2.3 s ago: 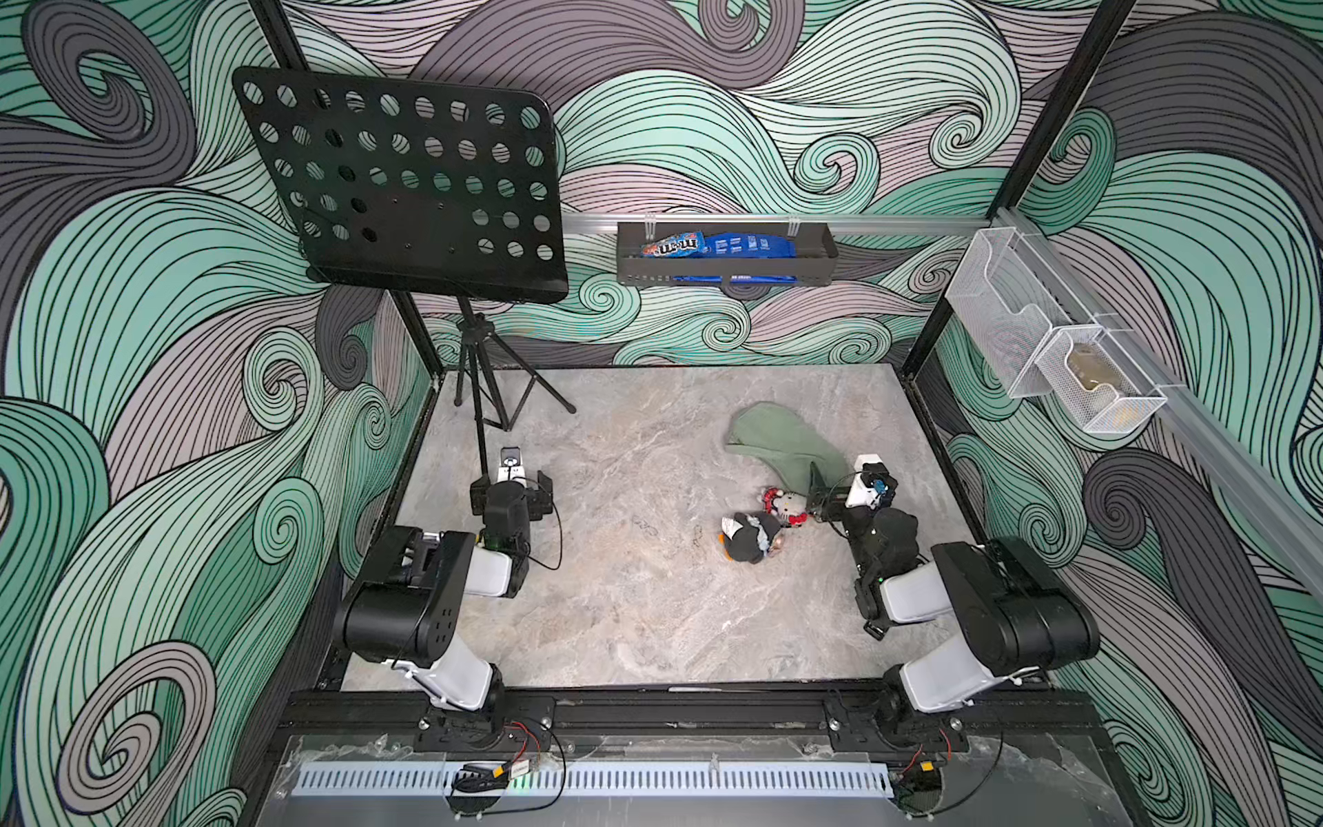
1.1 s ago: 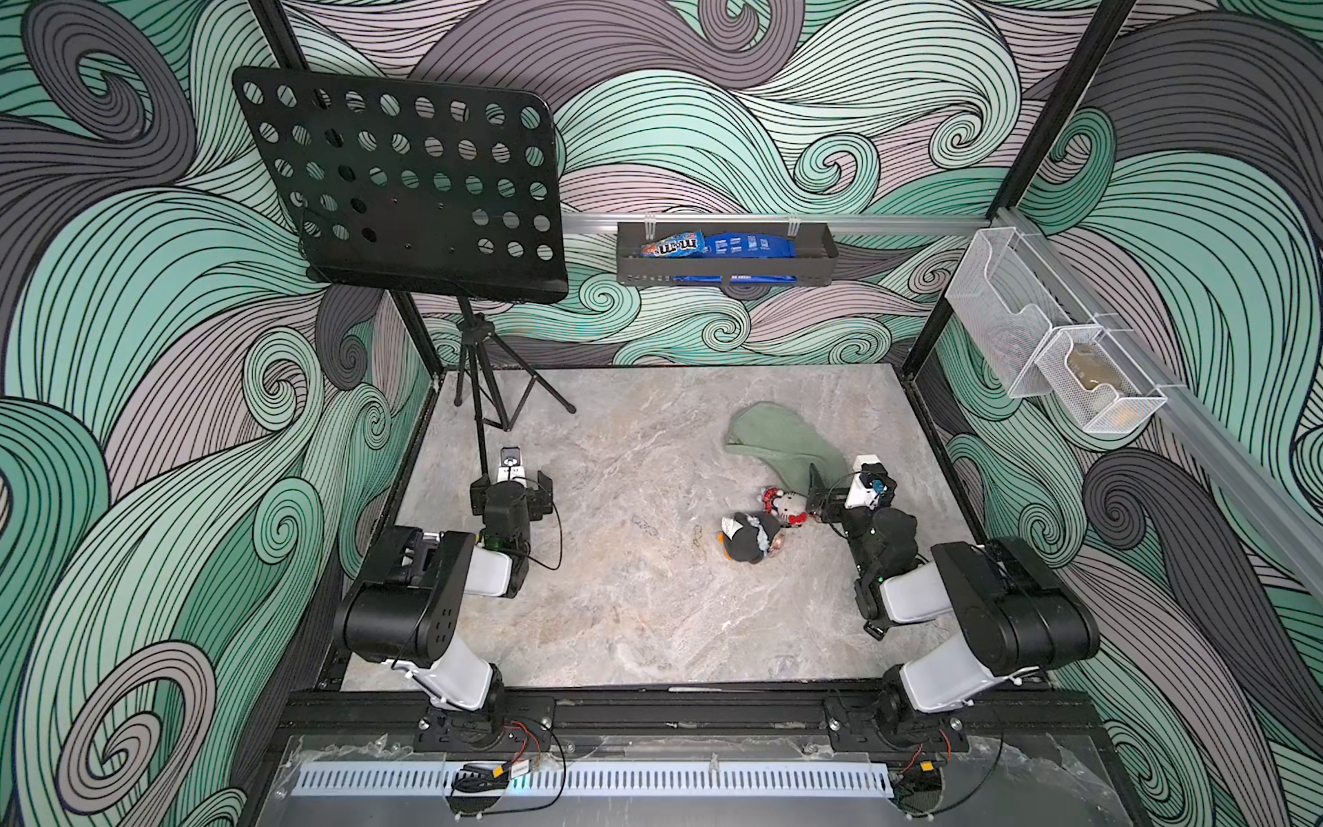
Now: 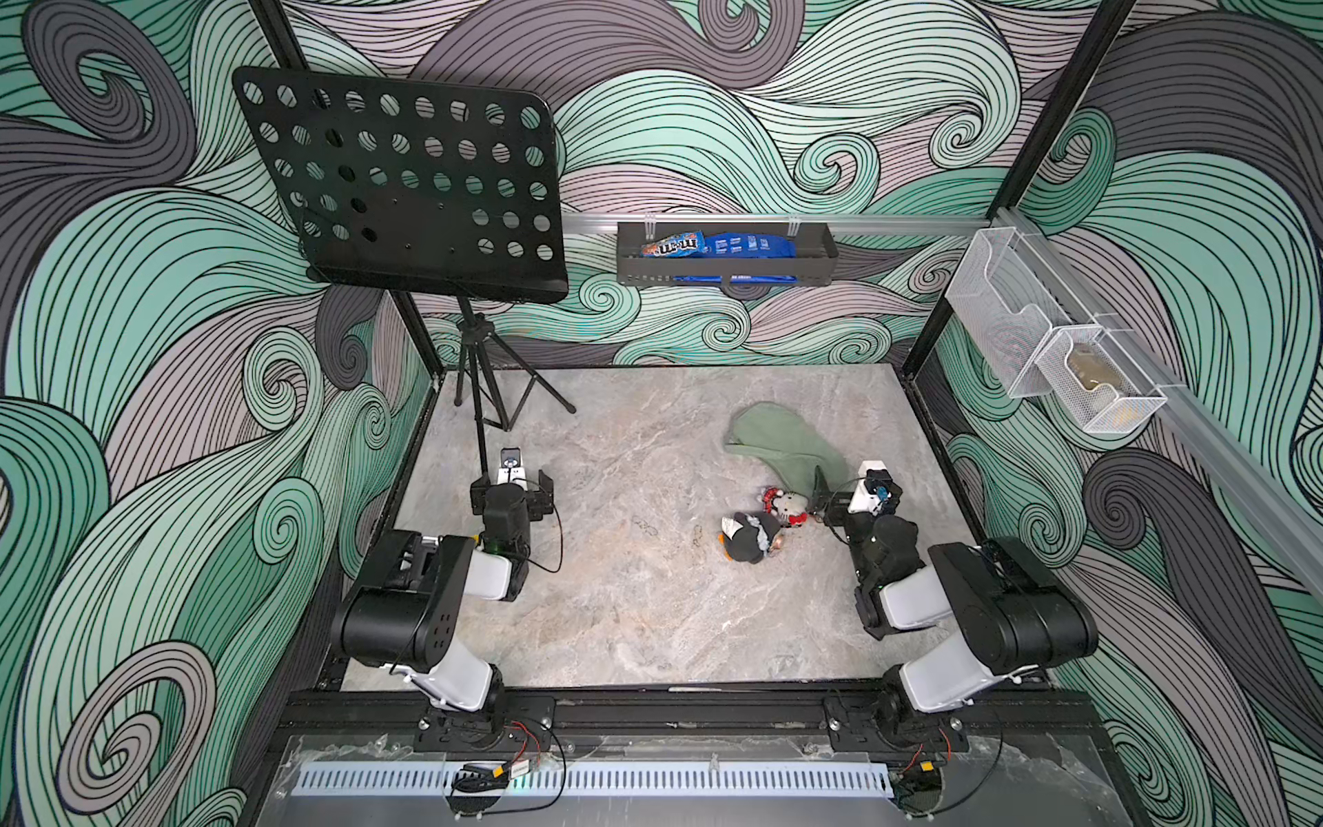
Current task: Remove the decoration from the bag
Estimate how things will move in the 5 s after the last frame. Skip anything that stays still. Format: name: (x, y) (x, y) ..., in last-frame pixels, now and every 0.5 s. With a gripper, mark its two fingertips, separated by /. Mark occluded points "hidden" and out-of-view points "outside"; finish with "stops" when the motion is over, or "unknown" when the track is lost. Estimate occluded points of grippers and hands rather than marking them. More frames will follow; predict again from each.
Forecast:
green fabric bag: (786, 449) (786, 449) (786, 449) (786, 449) (788, 449) (790, 451) (789, 452) (793, 446) (748, 445) (697, 457) (672, 473)
grey and red plush charm: (786, 504) (786, 504) (786, 504) (786, 504) (786, 504) (786, 504) (786, 504) (781, 500) (739, 488) (701, 497) (684, 527)
black penguin plush charm: (750, 538) (750, 538) (750, 538) (750, 538) (750, 538) (750, 538) (750, 538) (752, 535) (733, 532) (721, 536) (721, 550)
robot's left gripper: (489, 476)/(539, 474) (473, 448)/(526, 430) (566, 479)/(612, 472) (583, 498)/(628, 495) (587, 500)/(632, 497) (590, 501)/(634, 499) (592, 503)/(636, 501) (591, 503)/(635, 501) (610, 472)/(648, 486) (643, 476)/(666, 501) (666, 485)/(676, 506)
robot's right gripper: (818, 468)/(870, 468) (819, 415)/(867, 416) (812, 449)/(843, 454) (810, 472)/(828, 476) (814, 471)/(842, 477) (818, 458)/(849, 464) (829, 467)/(852, 473) (833, 466)/(834, 466) (768, 402)/(768, 402) (710, 410)/(710, 410) (668, 442)/(668, 442)

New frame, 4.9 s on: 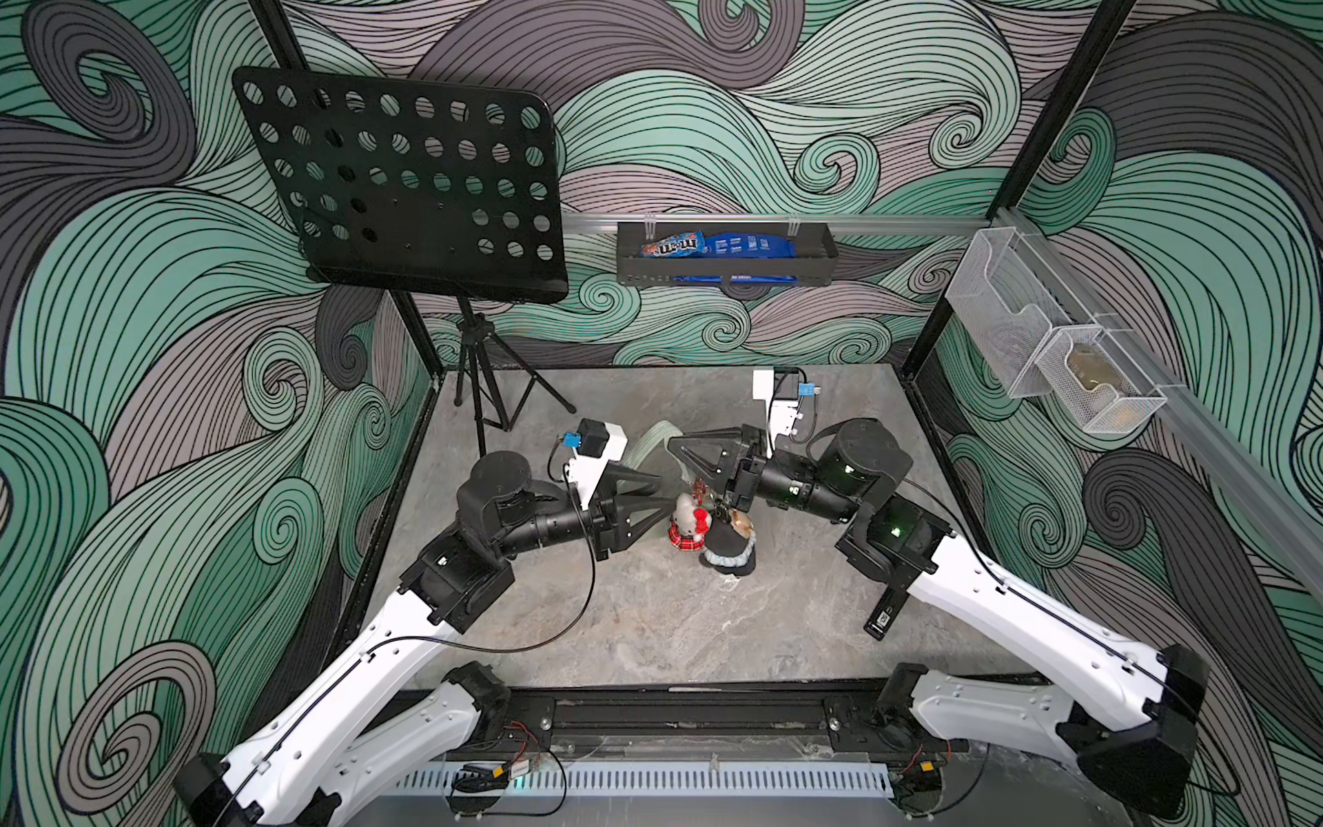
green fabric bag: (674, 473) (669, 487) (667, 508) (684, 579) (700, 575) (677, 582) (661, 583) (664, 578) (681, 578) (712, 573) (723, 564)
grey and red plush charm: (688, 521) (672, 532) (659, 537) (675, 530) (683, 535) (669, 555) (677, 573) (667, 571) (662, 567) (674, 558) (683, 547)
black penguin plush charm: (728, 544) (702, 567) (677, 584) (650, 572) (676, 566) (693, 588) (708, 585) (697, 593) (693, 606) (704, 605) (708, 597)
robot's left gripper: (664, 484)/(674, 506) (667, 499)/(672, 512) (665, 503)/(666, 506) (675, 498)/(676, 500) (689, 502)/(690, 504) (691, 501)/(692, 503) (692, 511)/(692, 513) (693, 516)/(693, 518) (694, 516)/(694, 518) (664, 500)/(673, 533) (676, 512)/(689, 554)
robot's right gripper: (671, 441)/(671, 440) (659, 447)/(659, 447) (694, 453)/(694, 452) (776, 478)/(776, 458) (727, 544)/(716, 508) (711, 542)/(702, 505) (712, 537)/(707, 500) (707, 532)/(703, 510) (704, 520)/(703, 518) (729, 514)/(728, 511) (731, 504)/(730, 502)

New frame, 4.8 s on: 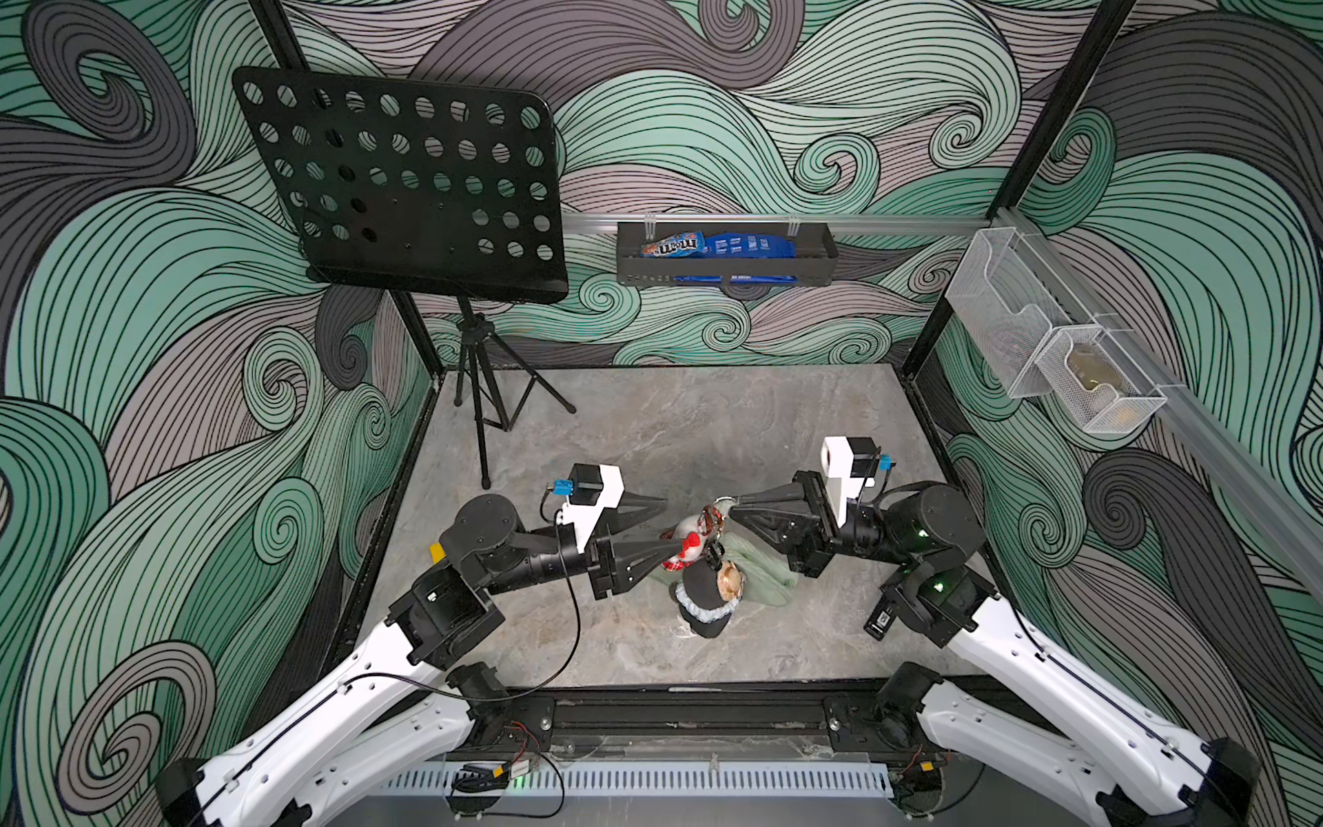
green fabric bag: (724, 564) (721, 564) (726, 554) (721, 564) (730, 560) (738, 562) (740, 565) (742, 566) (746, 557) (747, 565) (753, 579)
robot's left gripper: (668, 506)/(680, 544) (693, 514)/(705, 548) (696, 501)/(709, 528) (702, 502)/(713, 524) (704, 506)/(712, 521) (705, 511)/(711, 523) (701, 505)/(711, 524) (709, 507)/(725, 541) (711, 503)/(724, 526) stops

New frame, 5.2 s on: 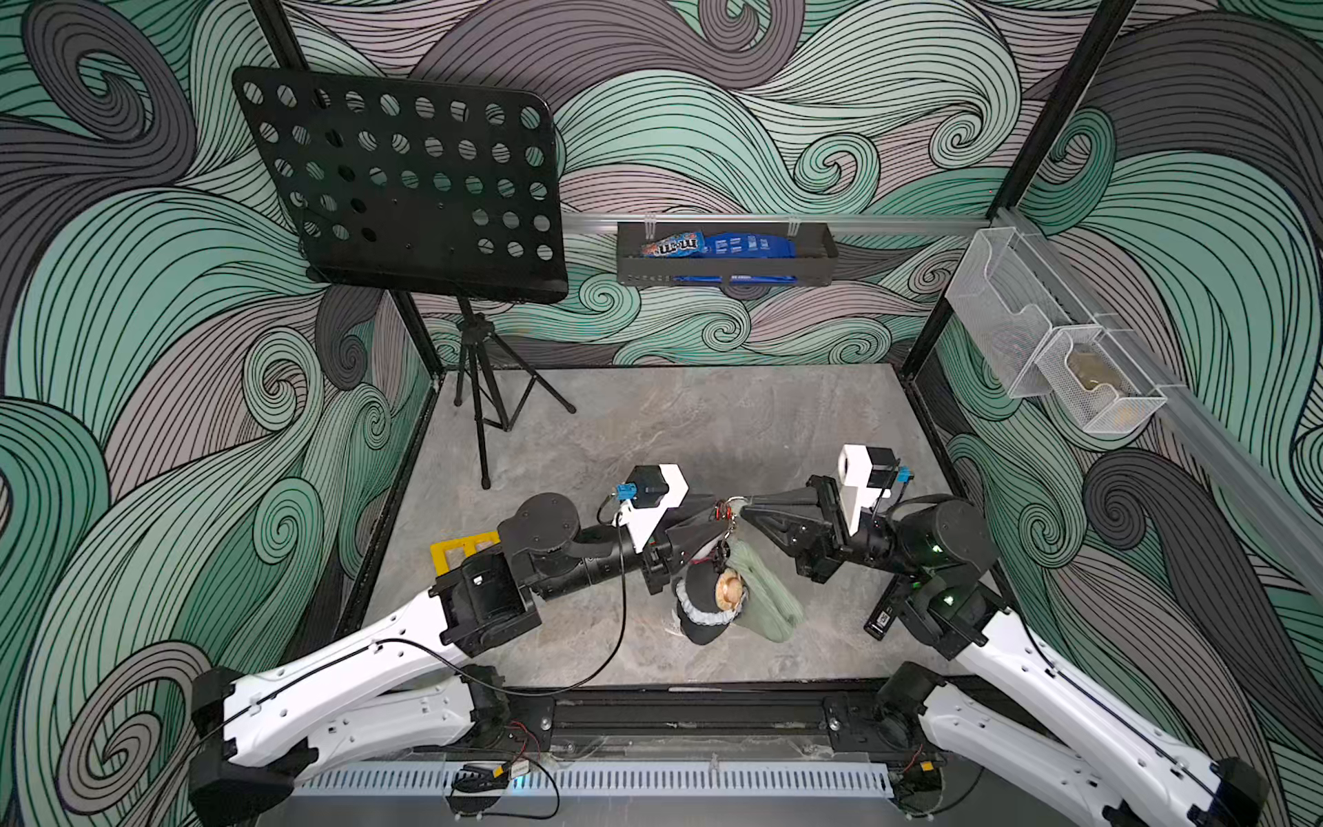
robot's left gripper: (714, 501)/(726, 523) (715, 509)/(724, 527) (718, 515)/(722, 524) (714, 508)/(730, 545) (719, 513)/(733, 545) (725, 518)/(731, 533) stops
robot's right gripper: (742, 508)/(742, 505) (742, 512)/(742, 510) (745, 512)/(745, 509) (748, 519)/(748, 517) (748, 521)/(748, 519) (749, 517)/(749, 514) (753, 520)/(752, 517) (752, 525)/(752, 522) (751, 528)/(751, 525) (751, 530)/(751, 527) (753, 540)/(752, 537)

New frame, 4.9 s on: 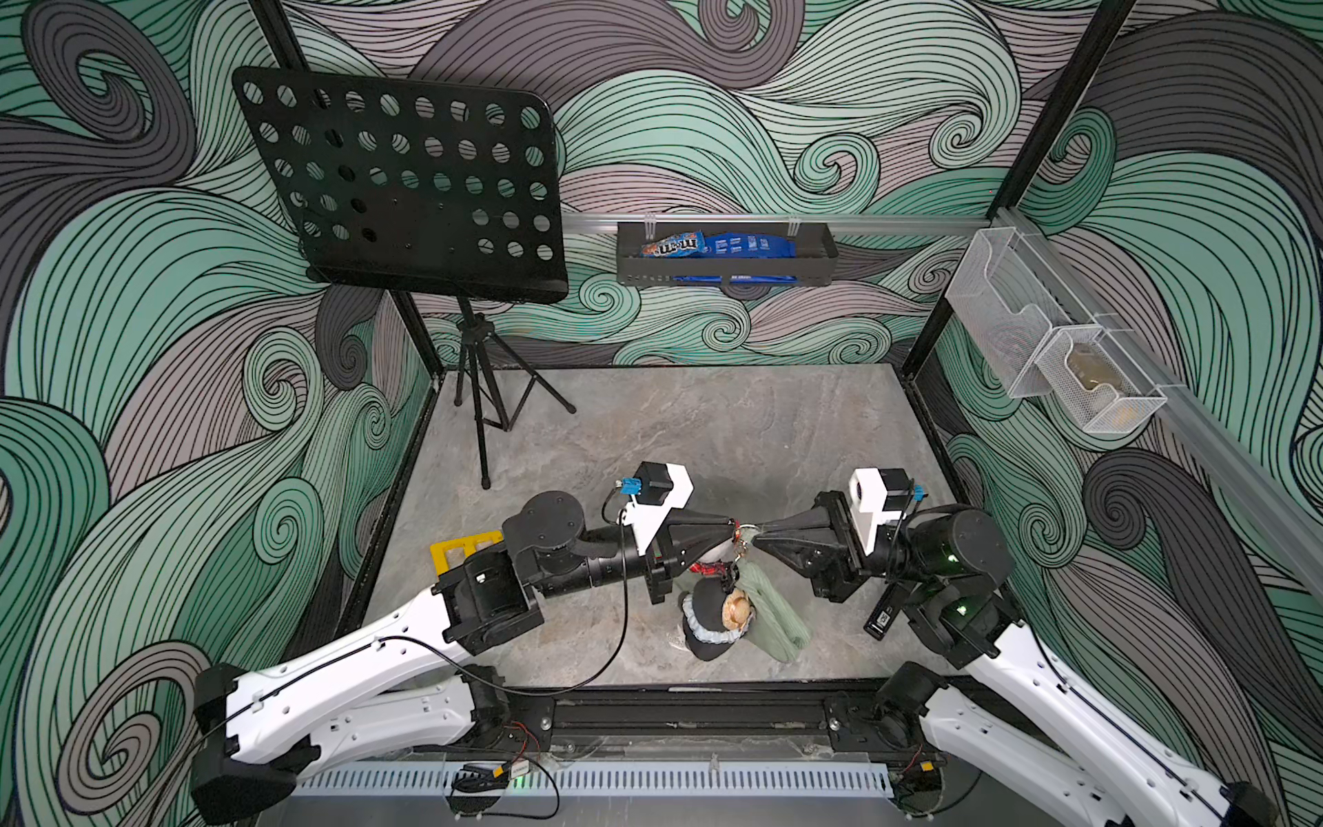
green fabric bag: (763, 600) (756, 608) (749, 618) (751, 579) (750, 583) (753, 587) (750, 587) (747, 576) (758, 573) stops
black penguin plush charm: (715, 618) (708, 622) (703, 628) (718, 596) (715, 598) (718, 601) (715, 601) (715, 590) stops
robot's left gripper: (727, 521)/(730, 527) (731, 519)/(733, 524) (717, 510)/(720, 514) (637, 478)/(645, 482) (586, 500)/(599, 500) (583, 509)/(600, 508) (586, 526)/(596, 525) (591, 522)/(601, 521) (642, 503)/(656, 512) (717, 534)/(726, 555) (733, 528)/(741, 546)
robot's right gripper: (753, 538)/(753, 535) (742, 552)/(742, 549) (745, 558)/(744, 555) (755, 530)/(754, 527) (755, 526)/(755, 523) (757, 524)/(757, 522) (759, 525)/(759, 522) (761, 522)/(761, 519) (762, 506)/(762, 504) stops

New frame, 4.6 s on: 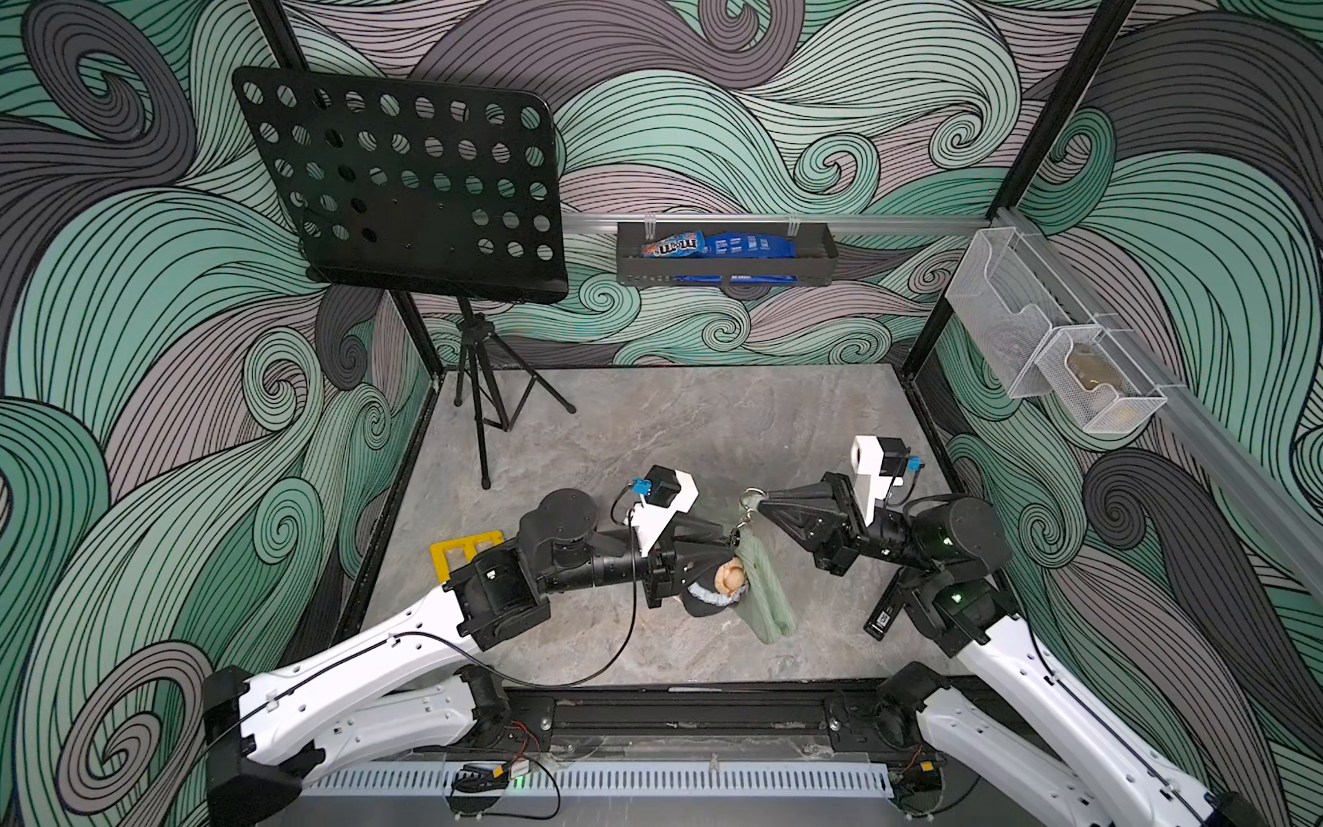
green fabric bag: (755, 566) (757, 568) (757, 572) (754, 578) (742, 570) (727, 568) (731, 587) (738, 607) (742, 604) stops
black penguin plush charm: (715, 581) (717, 580) (715, 577) (709, 574) (699, 573) (684, 569) (685, 588) (693, 606) stops
robot's left gripper: (722, 532)/(731, 553) (734, 528)/(741, 544) (734, 526)/(739, 536) (734, 528)/(735, 530) (711, 520)/(712, 522) (698, 513)/(700, 514) (707, 537)/(707, 538) (720, 559)/(720, 561) stops
robot's right gripper: (759, 502)/(759, 500) (757, 504)/(756, 502) (758, 504)/(758, 501) (762, 505)/(762, 503) (761, 503)/(762, 500) (763, 522)/(769, 497) (747, 549)/(745, 527) (747, 569)/(742, 553) (742, 566)/(738, 553) (744, 555)/(742, 536) (742, 554)/(740, 545)

